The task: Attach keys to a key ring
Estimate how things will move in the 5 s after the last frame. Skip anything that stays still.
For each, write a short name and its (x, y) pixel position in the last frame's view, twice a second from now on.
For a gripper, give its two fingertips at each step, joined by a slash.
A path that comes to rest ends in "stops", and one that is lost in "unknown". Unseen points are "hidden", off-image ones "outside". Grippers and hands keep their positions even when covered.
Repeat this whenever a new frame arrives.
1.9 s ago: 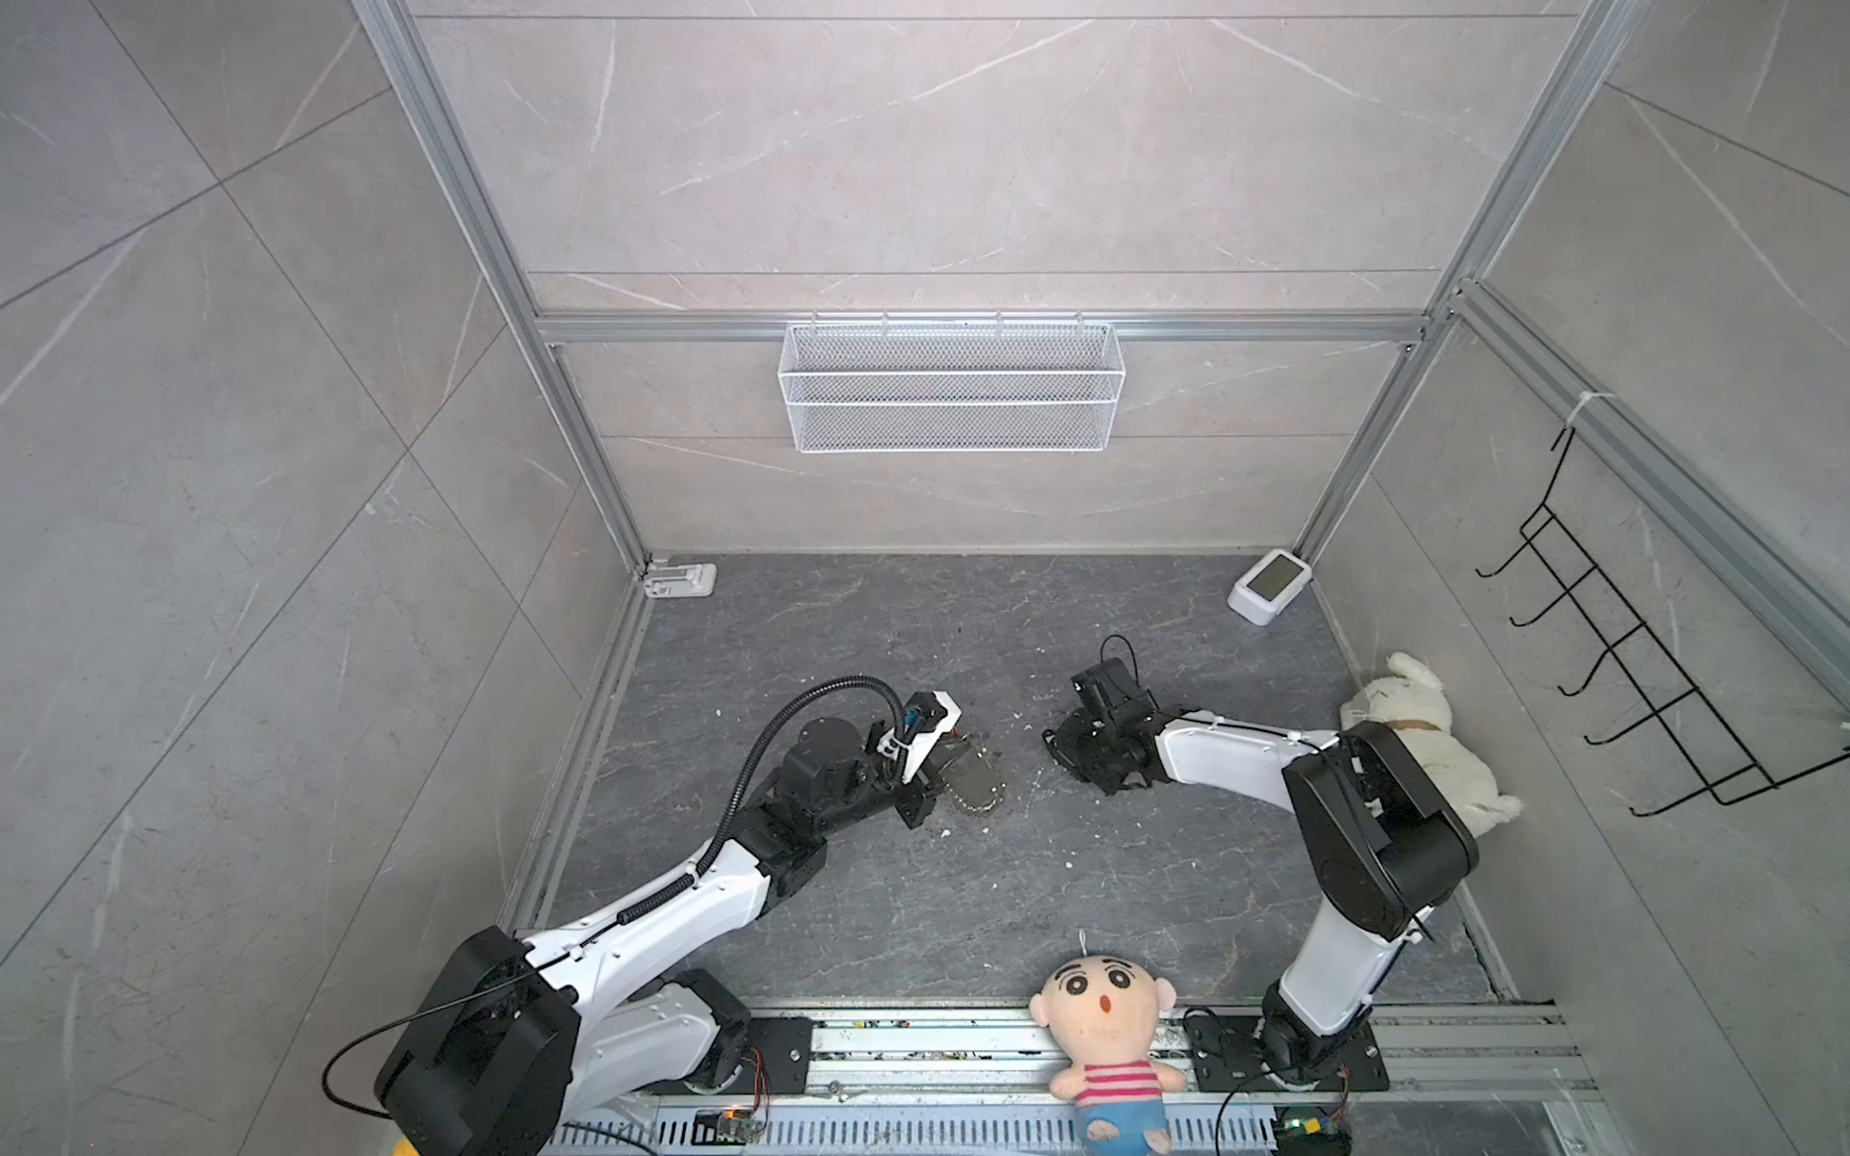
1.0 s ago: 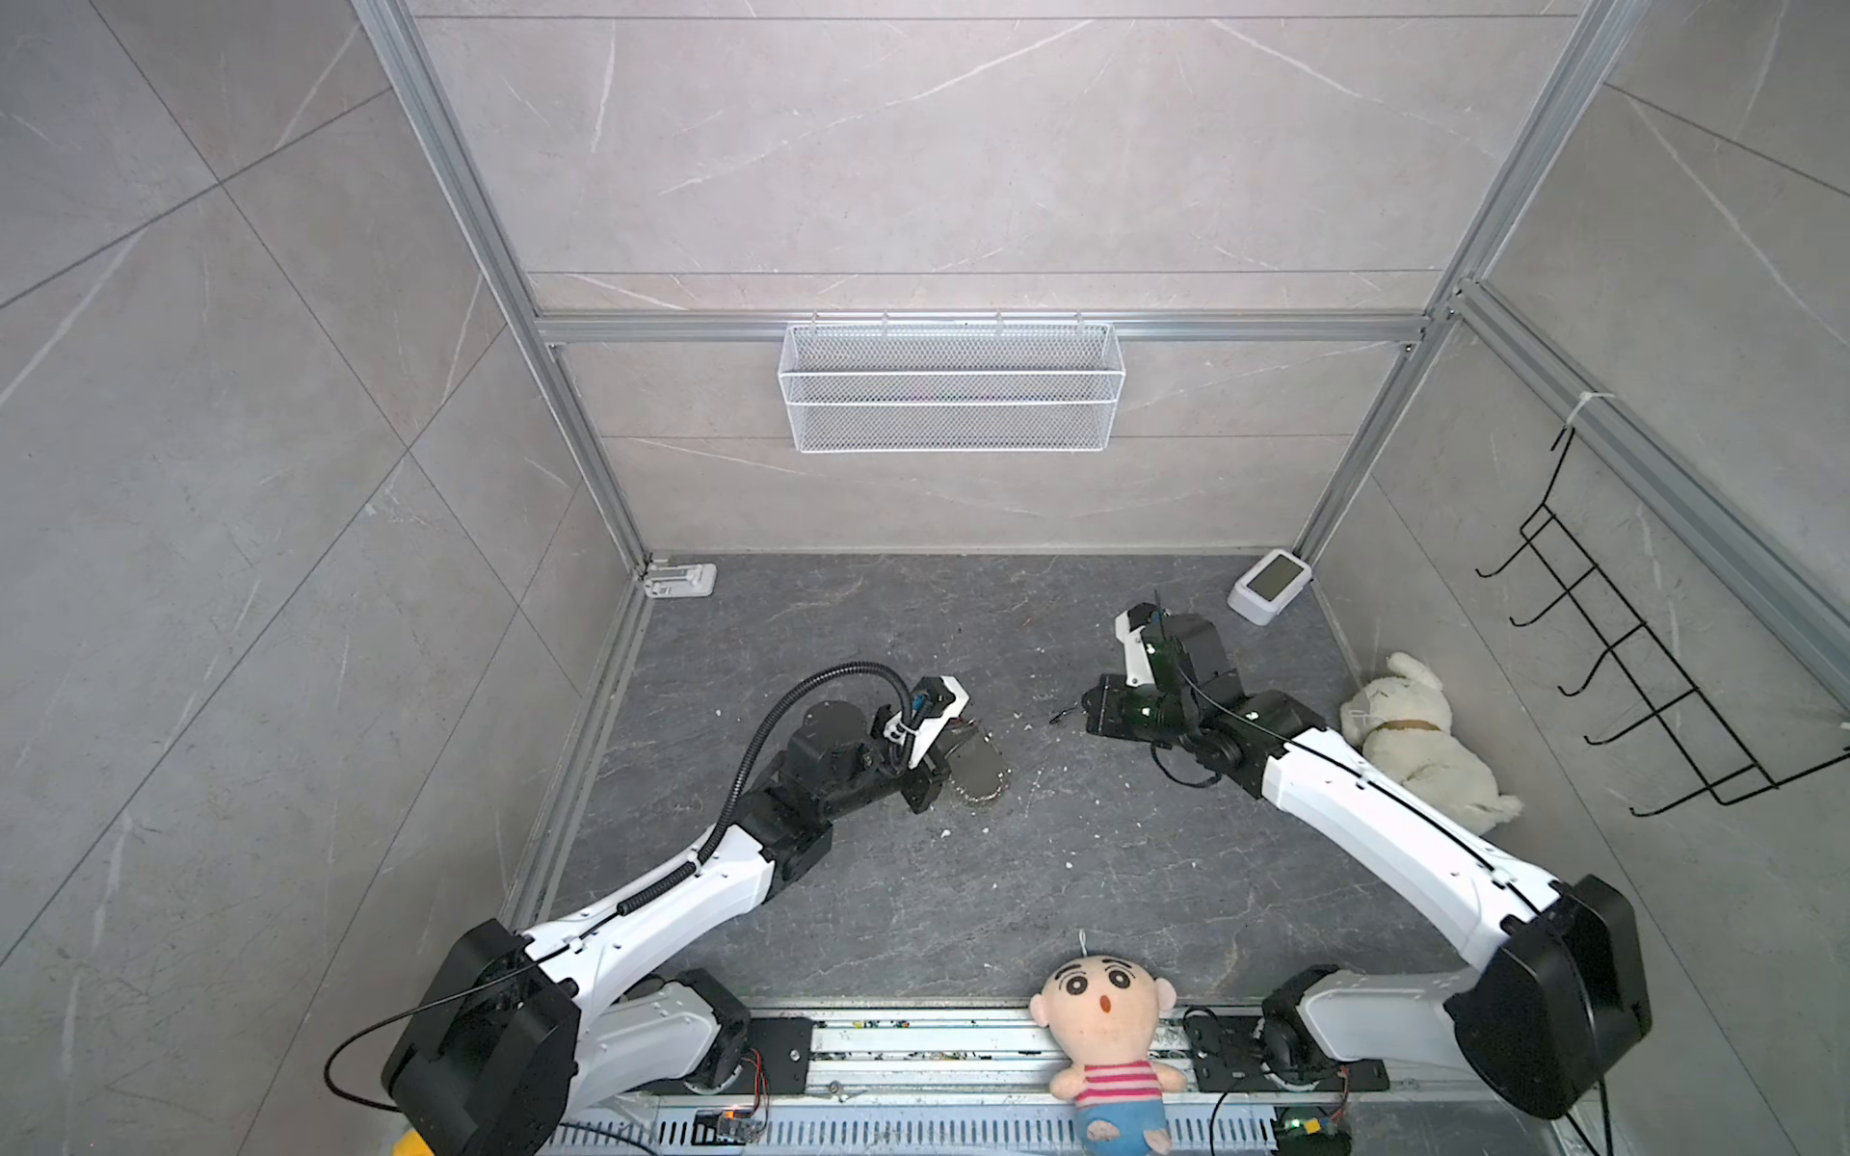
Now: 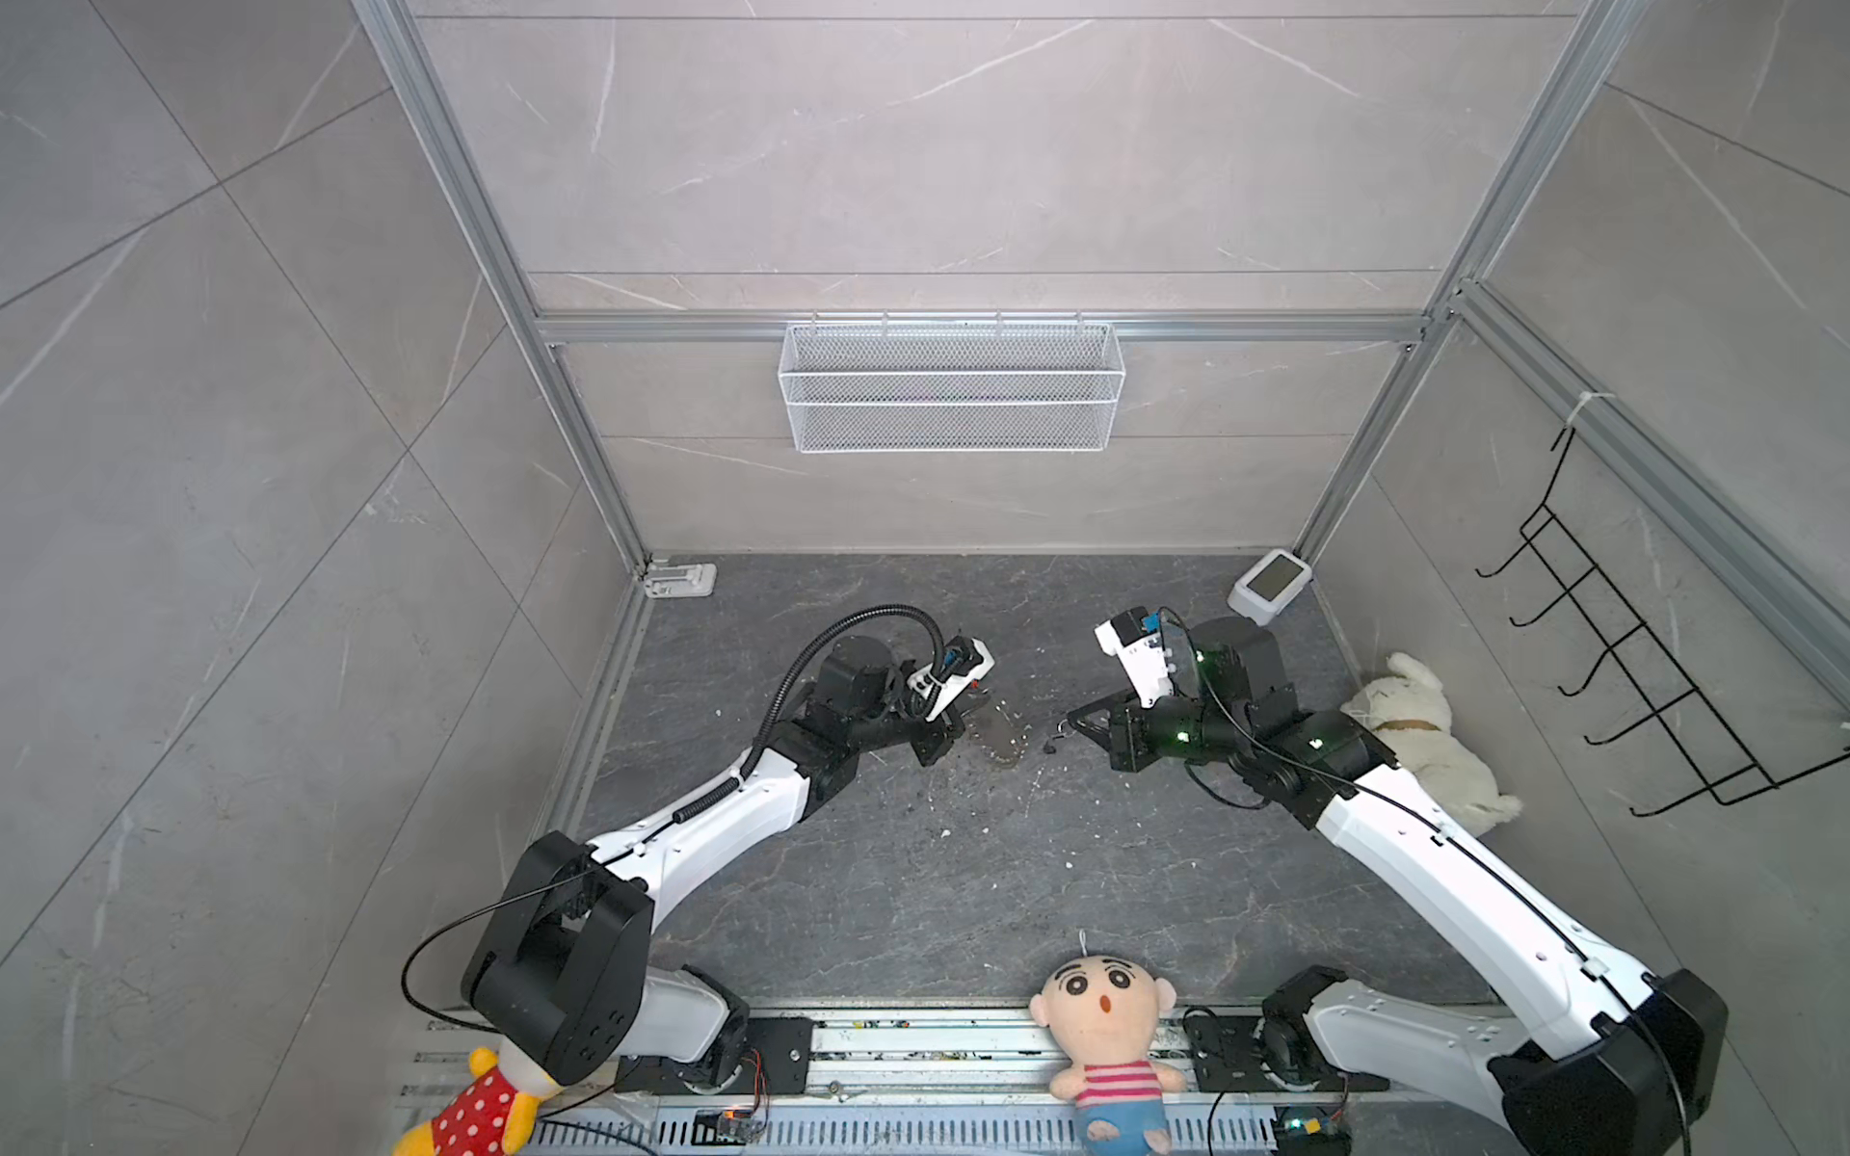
metal key ring with red grip: (991, 731) (1002, 746) (1009, 746) (1011, 746) (1012, 748) (977, 739) (955, 737) (938, 737) (930, 737) stops
key with black tag: (1052, 743) (1035, 729) (1026, 731) (1024, 717) (1019, 783) (1020, 805) hidden hidden hidden hidden hidden
robot's left gripper: (987, 699)/(987, 699) (1002, 712)/(1002, 712) (1013, 709)/(1013, 709) (1014, 709)/(1014, 709) (1014, 708)/(1014, 708) (972, 705)/(972, 705) (923, 705)/(923, 705) (921, 707)/(921, 707) stops
robot's right gripper: (1070, 718)/(1070, 718) (1039, 720)/(1039, 720) (1024, 701)/(1024, 701) (1024, 692)/(1024, 692) (1030, 688)/(1030, 688) (1053, 710)/(1053, 710) (1016, 823)/(1032, 820) (1001, 803)/(1018, 799) stops

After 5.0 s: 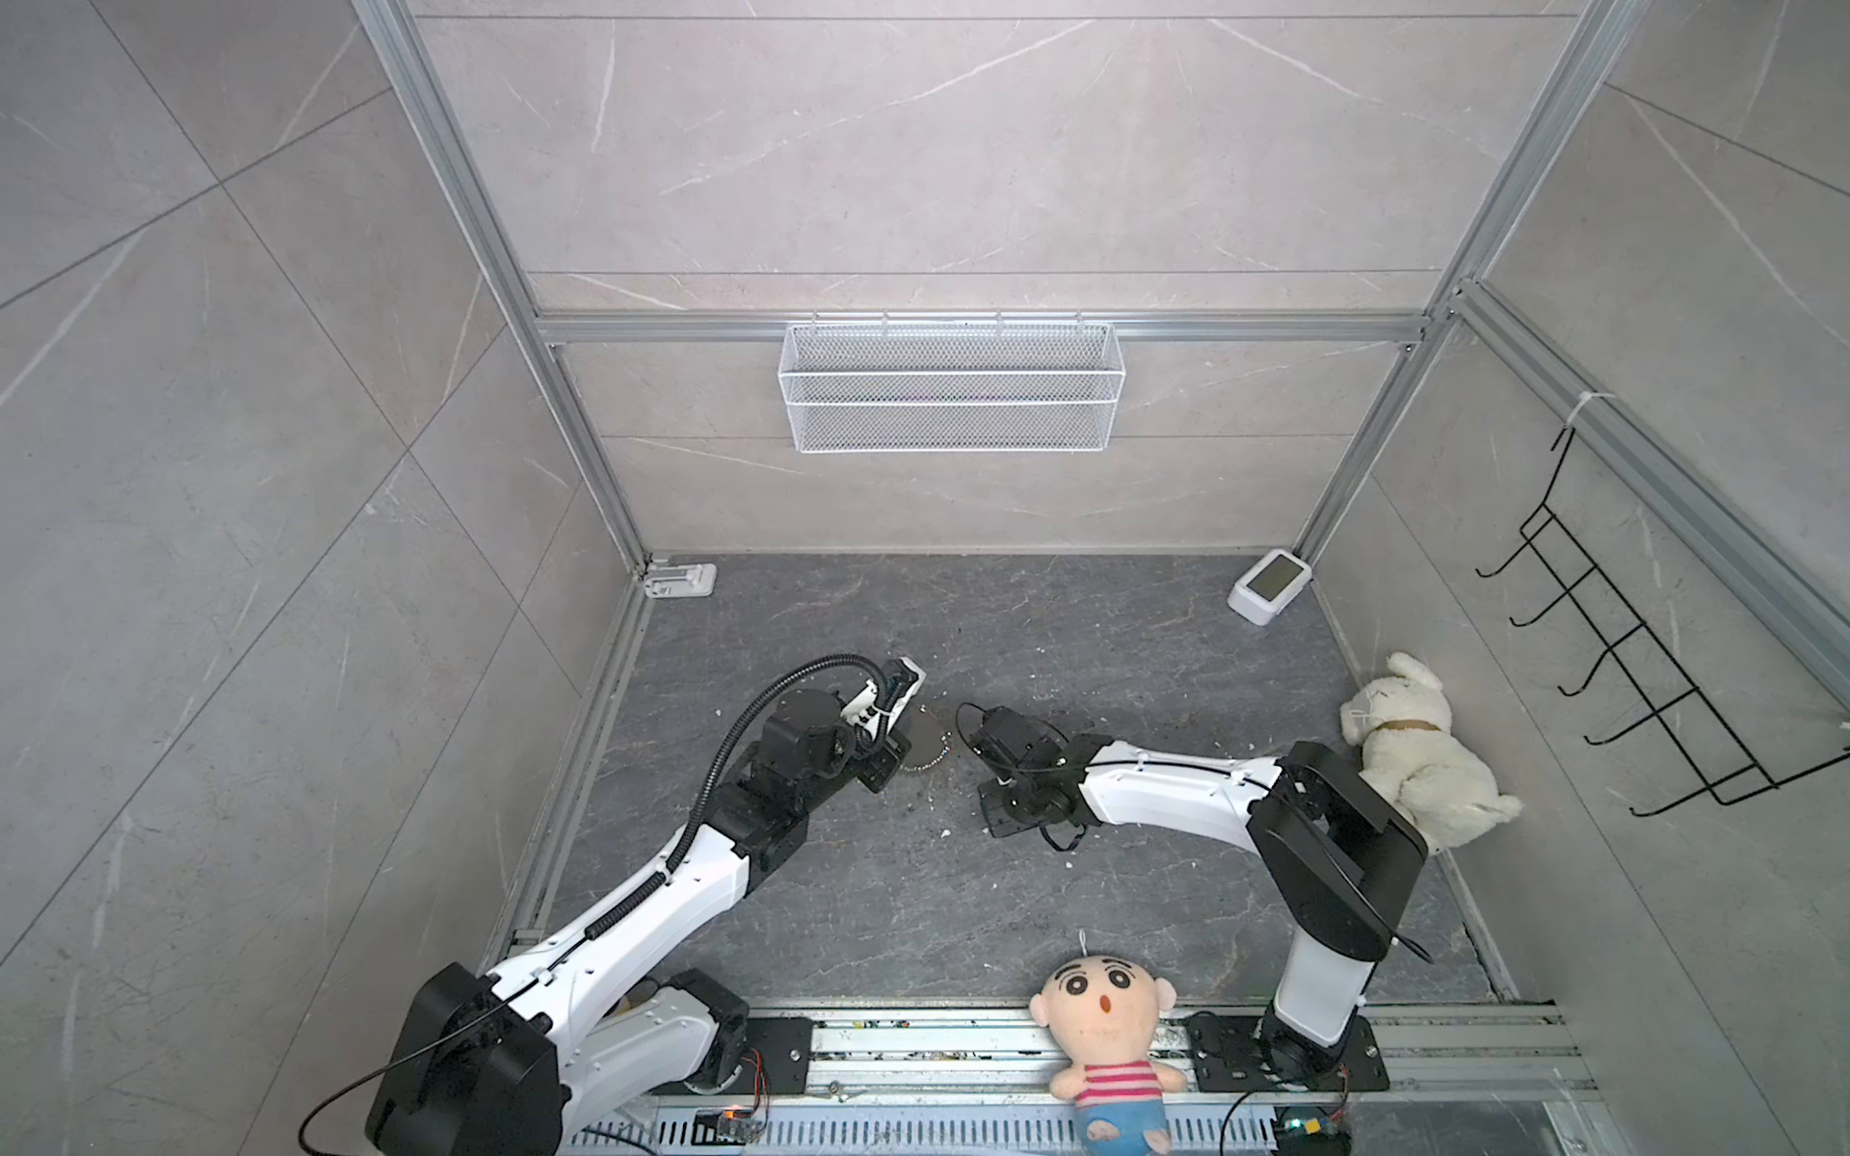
metal key ring with red grip: (916, 737) (918, 737) (921, 738) (926, 742) (949, 745) (978, 748) (993, 741) (993, 737) (991, 725) (994, 704) (999, 683)
key with black tag: hidden hidden hidden (1035, 786) (1027, 771) (1017, 751) (1016, 733) (1019, 721) (1020, 710) (1019, 696) (1019, 683)
robot's left gripper: (907, 705)/(907, 705) (906, 709)/(906, 709) (906, 710)/(906, 710) (914, 714)/(914, 714) (954, 695)/(954, 695) (985, 717)/(985, 717) (1004, 716)/(1004, 716) (1007, 704)/(1007, 704) (1010, 705)/(1010, 705) (1013, 690)/(1013, 690) (1008, 671)/(1008, 671)
robot's right gripper: (998, 809)/(1010, 805) (1001, 807)/(1008, 804) (1004, 804)/(1005, 804) (1027, 781)/(1028, 781) (1023, 795)/(1024, 794) (1013, 743)/(1013, 743) (1011, 721)/(1012, 721) (1020, 707)/(1020, 706) (1024, 703)/(1024, 703) (1022, 694)/(1023, 694) (1015, 678)/(1015, 678)

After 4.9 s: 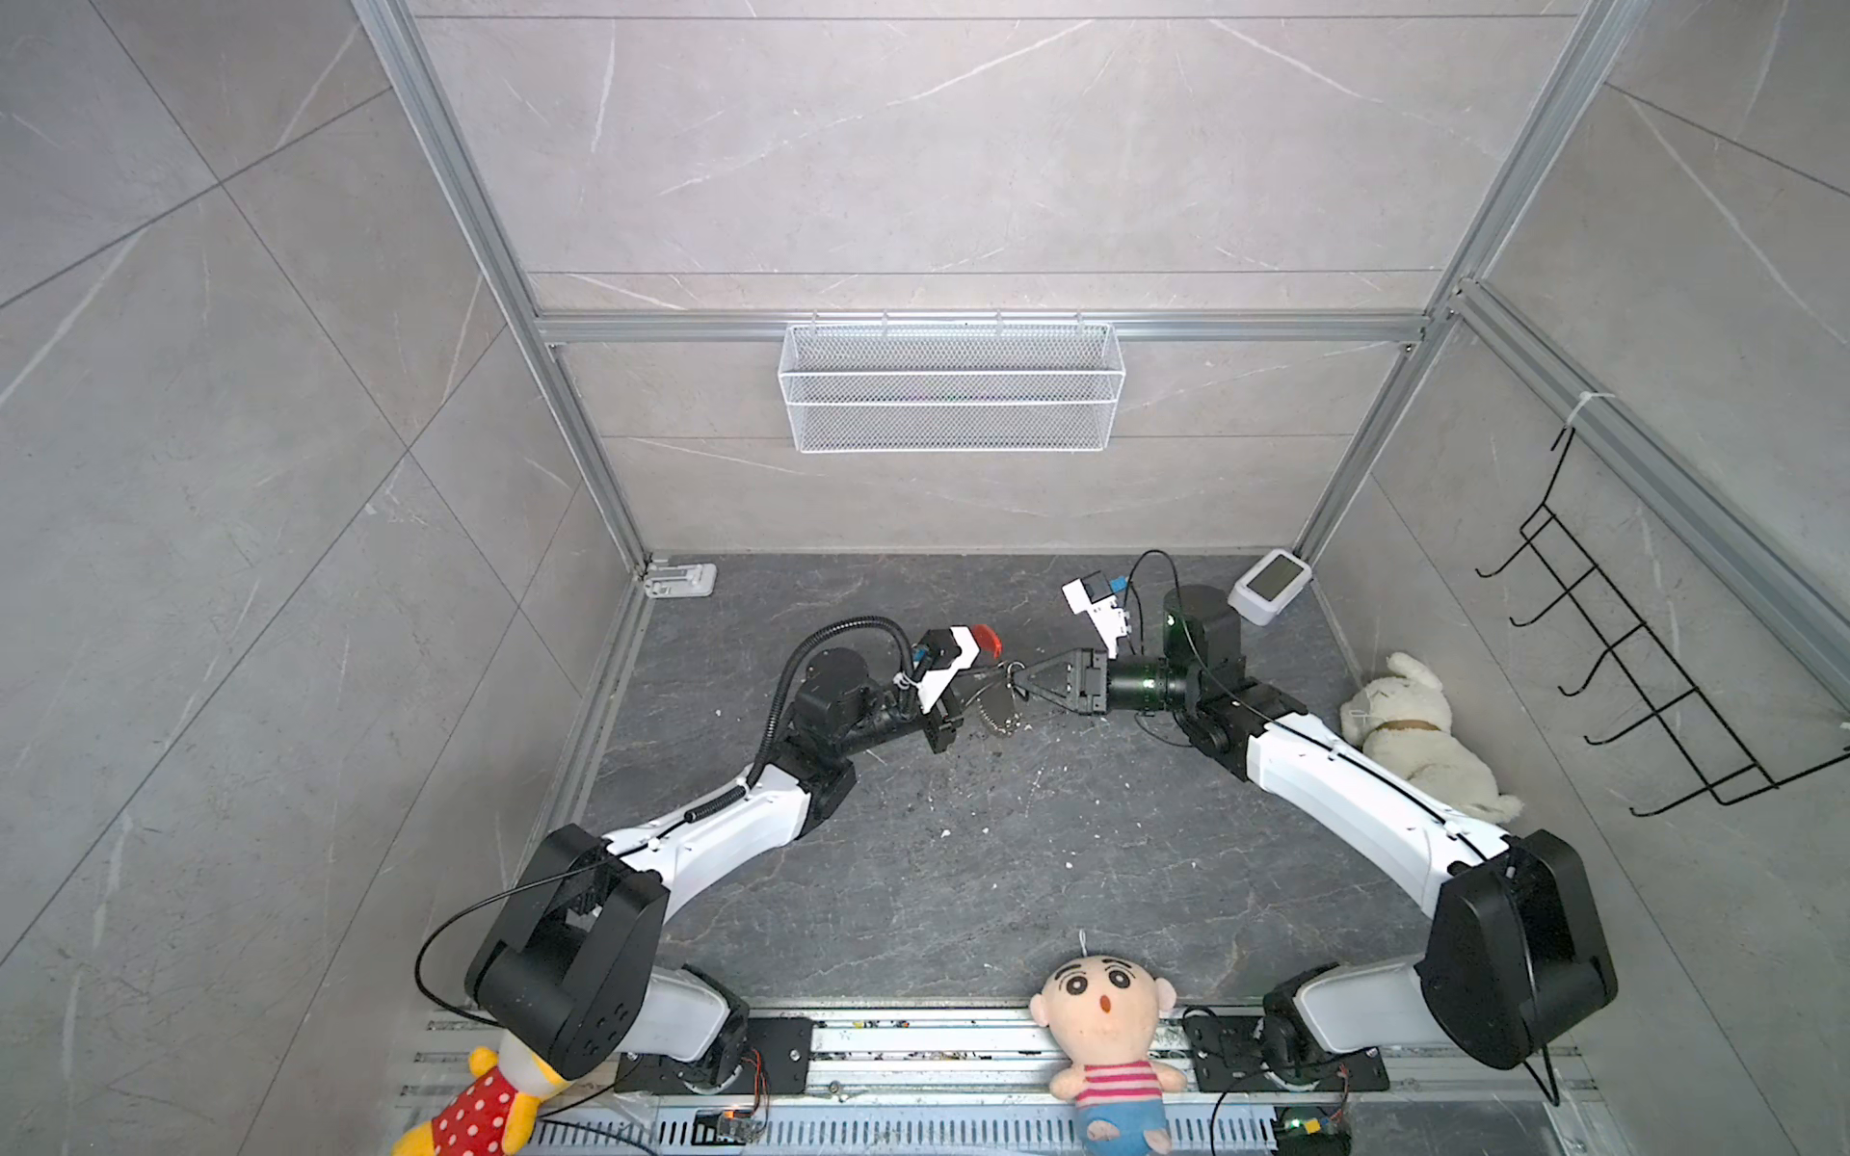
metal key ring with red grip: (997, 685) (1012, 670) (1017, 676) (1019, 705) (1020, 730) (1020, 719) (1024, 710) stops
robot's right gripper: (1013, 680)/(1014, 680) (1027, 664)/(1027, 664) (1031, 684)/(1041, 684) (1070, 679)/(1083, 674) (1055, 669)/(1059, 667) (1032, 649)/(1037, 646) stops

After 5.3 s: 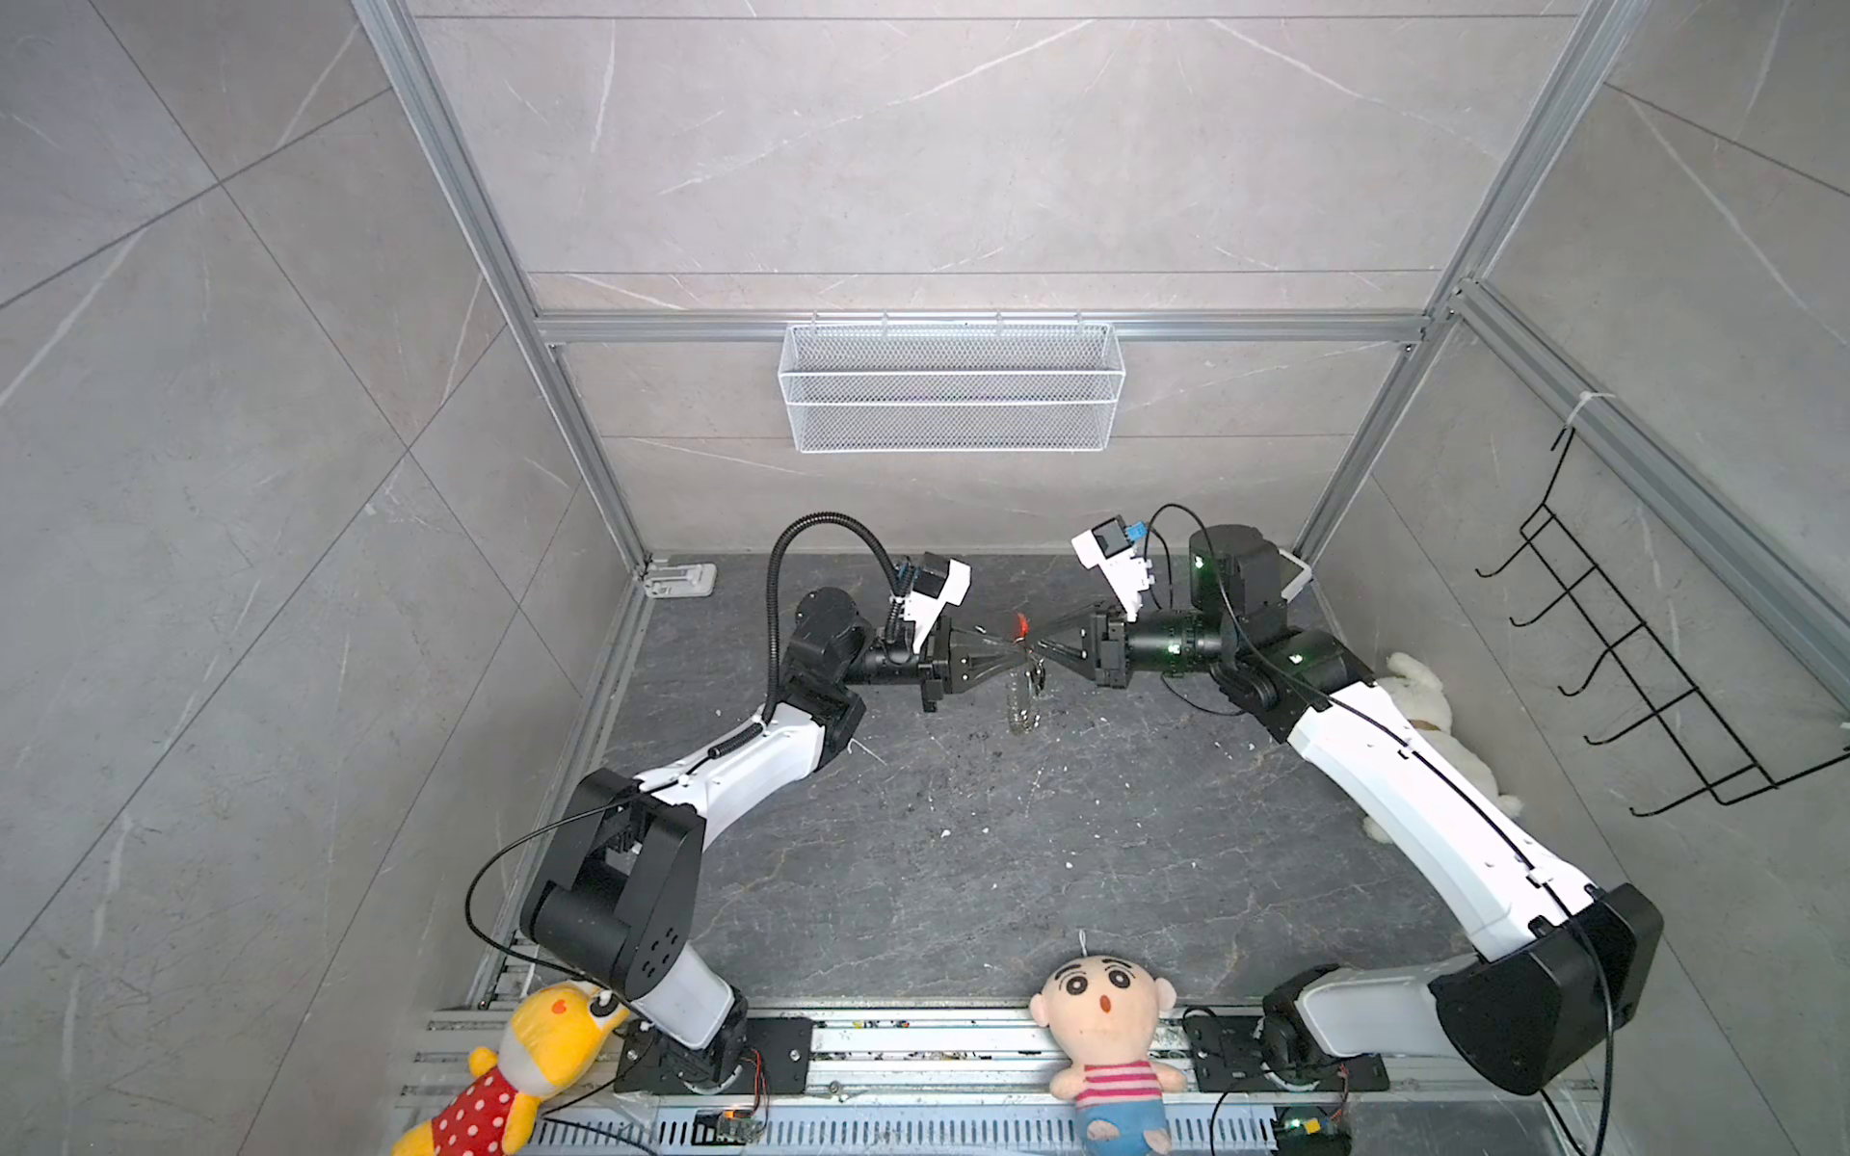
robot's left gripper: (1026, 655)/(1026, 655) (1024, 655)/(1024, 655) (1024, 655)/(1024, 655) (1025, 656)/(1025, 656) (1024, 656)/(1024, 656) (1024, 654)/(1024, 654) (1022, 639)/(1025, 663) (988, 614)/(988, 618) (1002, 653)/(1002, 653) (1012, 664)/(1012, 664) (1015, 668)/(1015, 668)

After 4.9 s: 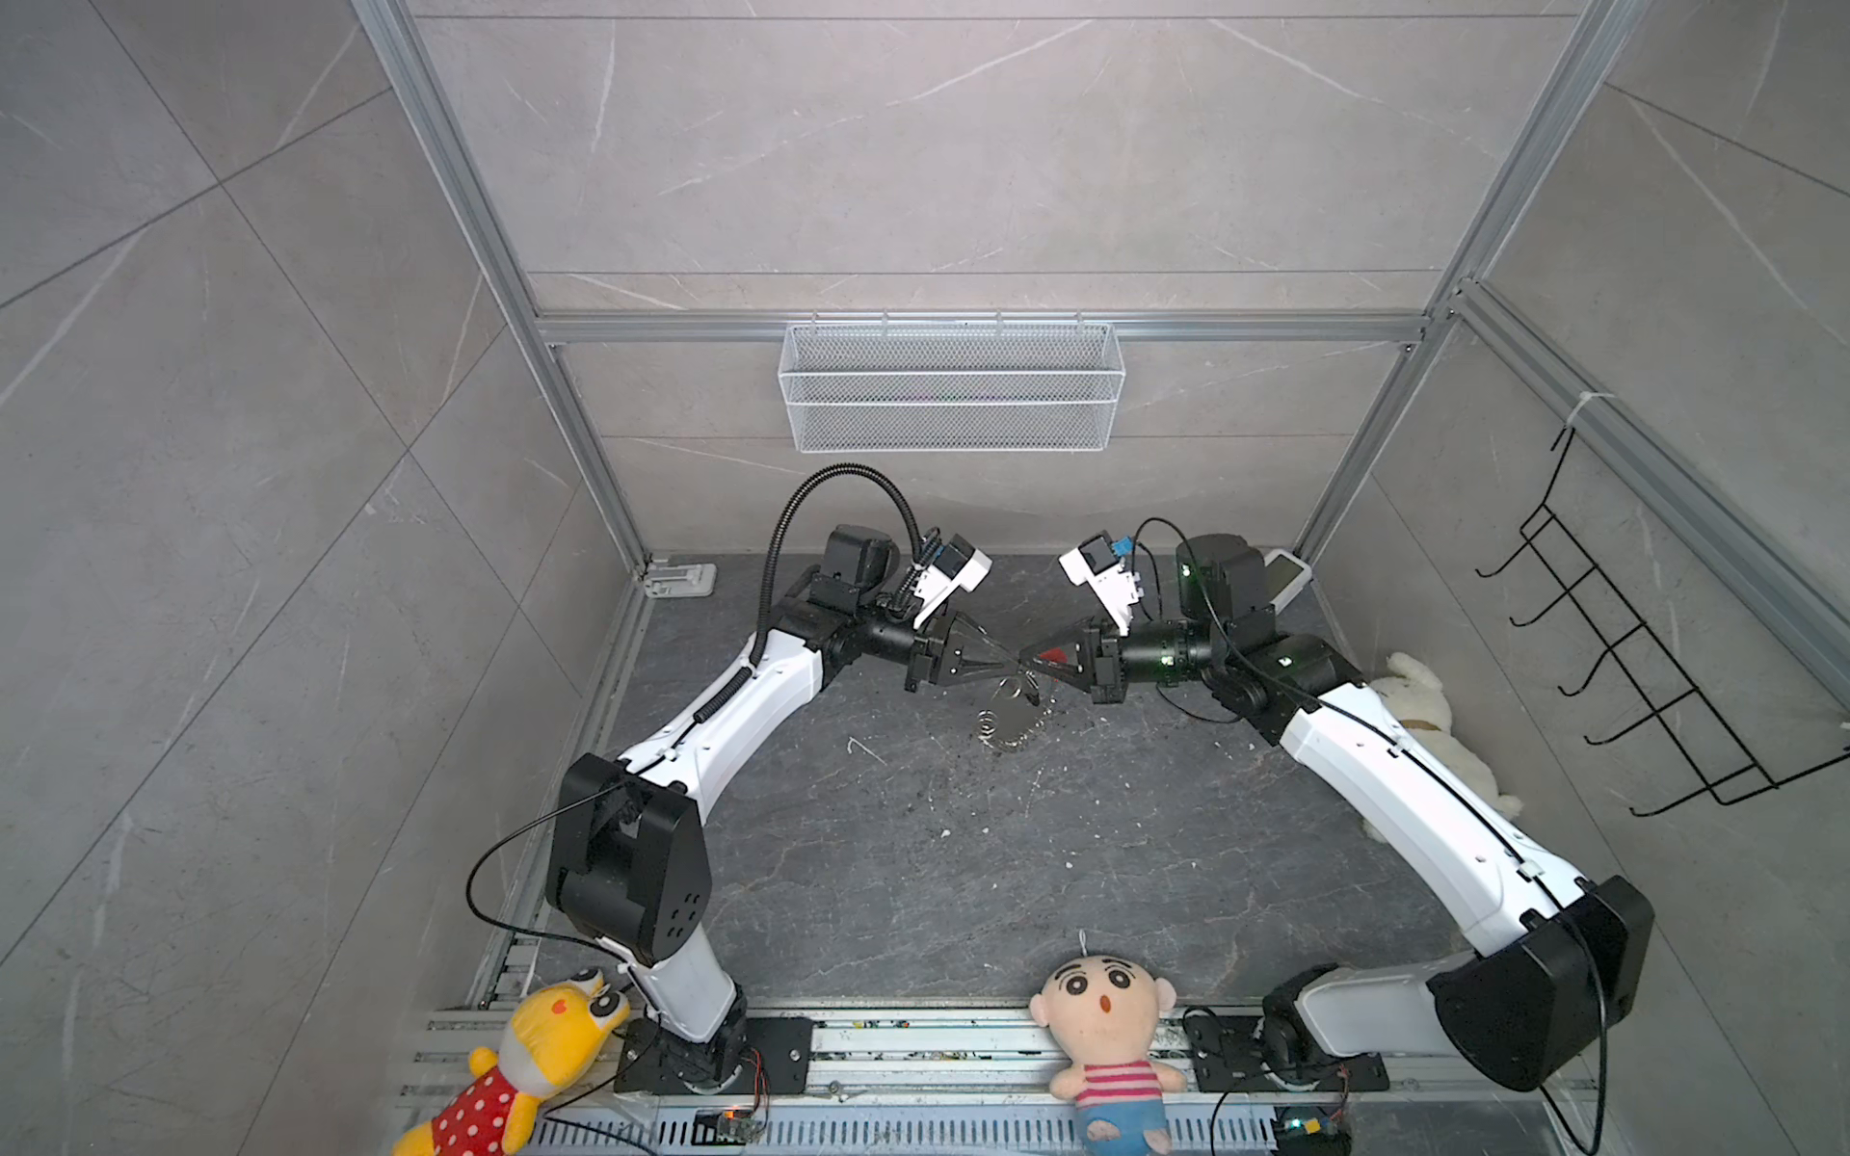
robot's right gripper: (1022, 657)/(1022, 657) (1019, 657)/(1020, 657) (1017, 659)/(1017, 659) (1016, 657)/(1016, 657) (1012, 658)/(1013, 658) (1012, 658)/(1012, 658) (1011, 653)/(1011, 653) (1006, 652)/(1006, 652) (1008, 654)/(1008, 654) (1007, 646)/(1014, 640) (1064, 628)/(1078, 620)

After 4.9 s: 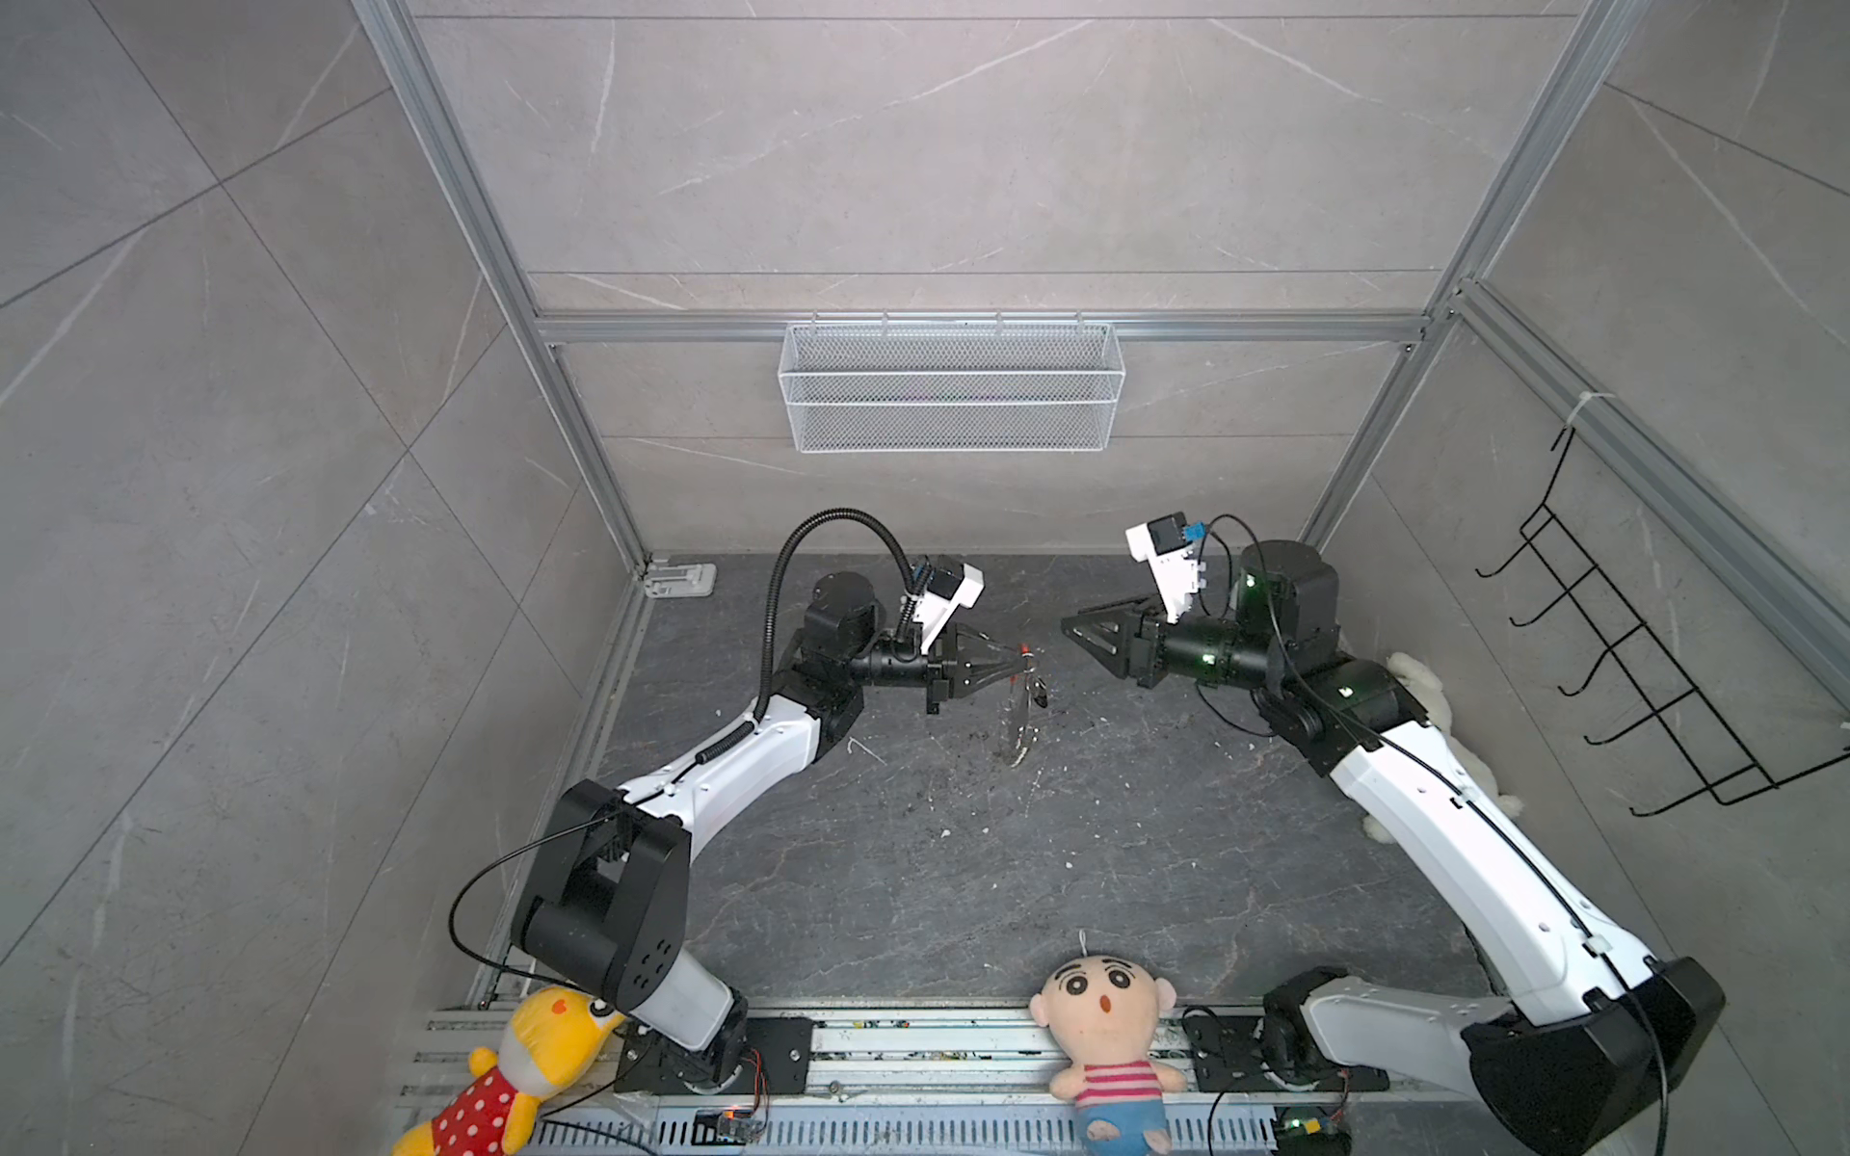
metal key ring with red grip: (1020, 711) (1019, 682) (1022, 676) (1017, 644) (1029, 646) (1029, 643) (1029, 640) (1018, 637) (1002, 637) (1016, 628) (1023, 656)
key with black tag: (1038, 691) (1038, 664) (1044, 647) (1041, 633) (1038, 629) (1039, 627) (1040, 625) (1036, 626) (1025, 632) (1039, 625) (1049, 630)
robot's left gripper: (1023, 663)/(1023, 663) (1008, 623)/(1008, 623) (1022, 604)/(1022, 604) (1029, 607)/(1029, 607) (1030, 607)/(1030, 607) (1030, 606)/(1030, 606) stops
robot's right gripper: (1061, 626)/(1076, 617) (1059, 633)/(1068, 627) (1048, 618)/(1055, 614) (1048, 616)/(1052, 611) (1048, 611)/(1051, 608) (1042, 614)/(1046, 610) (1041, 615)/(1044, 612) (1041, 613)/(1041, 613) (1028, 616)/(1028, 615) (1035, 632)/(1043, 627) (1074, 637)/(1084, 630)

